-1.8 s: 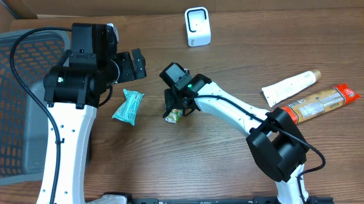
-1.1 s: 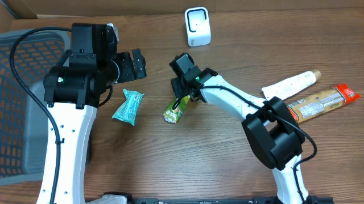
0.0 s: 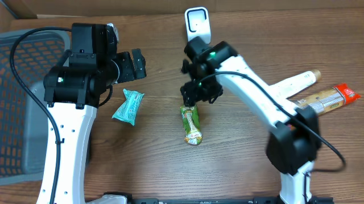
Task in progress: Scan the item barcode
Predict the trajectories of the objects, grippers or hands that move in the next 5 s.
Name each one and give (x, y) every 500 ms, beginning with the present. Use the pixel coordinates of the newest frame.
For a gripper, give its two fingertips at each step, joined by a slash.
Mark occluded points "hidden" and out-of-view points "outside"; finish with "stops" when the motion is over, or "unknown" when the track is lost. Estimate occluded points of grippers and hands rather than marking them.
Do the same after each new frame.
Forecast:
green snack pouch: (191, 125) (191, 125) (191, 125) (190, 125) (189, 123) (200, 92) (207, 76) (209, 61) (206, 11) (200, 5) (208, 15)
right gripper: (187, 104)/(213, 101) (187, 117)/(217, 115) (186, 131)/(207, 134) (187, 132)/(203, 136) (188, 129)/(198, 131) (201, 102)/(205, 104) (208, 87)/(210, 90) (208, 73)/(210, 76) (206, 24)/(210, 24) (199, 10)/(204, 10) (209, 20)/(214, 20)

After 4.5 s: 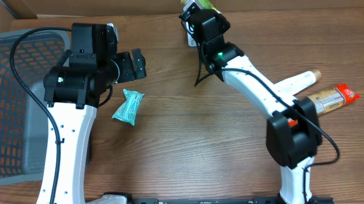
green snack pouch: (200, 5) (208, 15) (209, 15) (209, 15) (210, 15) (246, 31) (282, 46) (283, 62) (284, 73) (284, 75) (284, 77)
right gripper: (199, 10)/(204, 10) (209, 20)/(214, 20) (210, 21)/(215, 20) (211, 21)/(216, 19) (212, 21)/(217, 19) (239, 37)/(244, 37) (266, 53)/(271, 56) (272, 63)/(276, 70) (271, 69)/(275, 82) (243, 69)/(249, 79) (215, 69)/(224, 75)

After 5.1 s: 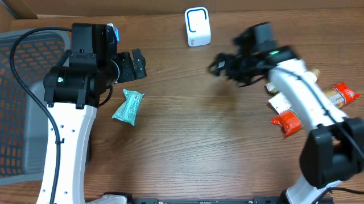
teal wipes packet: (129, 107) (129, 107) (128, 107) (127, 106) (150, 106) (176, 105) (180, 104) (177, 106) (176, 107) (176, 107) (173, 108)
right gripper: (209, 69)/(218, 75) (168, 89)/(175, 98) (135, 105)/(139, 117) (132, 103)/(136, 113) (152, 102)/(155, 112) (181, 97)/(186, 103) (191, 94)/(200, 97) (184, 105)/(198, 109) (187, 106)/(202, 108) (184, 99)/(196, 99) (173, 105)/(184, 109)

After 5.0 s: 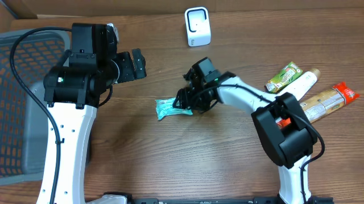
teal wipes packet: (173, 108) (170, 108) (193, 93) (216, 77) (225, 33) hidden hidden (201, 5) (200, 7) (199, 9) (232, 22)
right gripper: (173, 105)/(184, 109) (177, 108)/(181, 111) (200, 94)/(203, 96) (223, 79)/(225, 82) (233, 38)/(235, 42) (214, 8)/(218, 8) (206, 3)/(210, 2) (202, 5)/(206, 5) (200, 8)/(204, 7) (199, 9)/(204, 9) (242, 23)/(245, 27)

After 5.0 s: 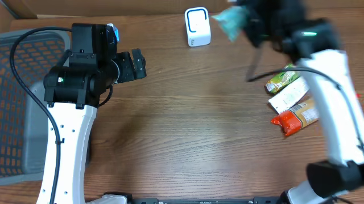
teal wipes packet: (232, 22) (307, 71) (312, 97) stops
left gripper: (138, 52)/(94, 54) (138, 52)/(94, 54) (138, 52)/(94, 54) (138, 52)/(94, 54) (138, 52)/(94, 54) (138, 52)/(94, 54) (138, 52)/(94, 54) (138, 52)/(94, 54) (136, 59)/(92, 61) (134, 69)/(89, 71) (131, 78)/(86, 80)
right gripper: (242, 23)/(245, 27) (315, 67)/(319, 72) (310, 78)/(327, 85) (304, 109)/(338, 101) (293, 123)/(339, 106) (278, 112)/(323, 94) (253, 124)/(287, 107) (248, 129)/(277, 112) stops

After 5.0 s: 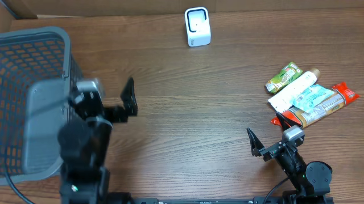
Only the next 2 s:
left gripper: (131, 78)/(86, 80) (137, 97)/(97, 97) (143, 116)/(108, 114) (144, 120)/(110, 118) (144, 120)/(110, 118)

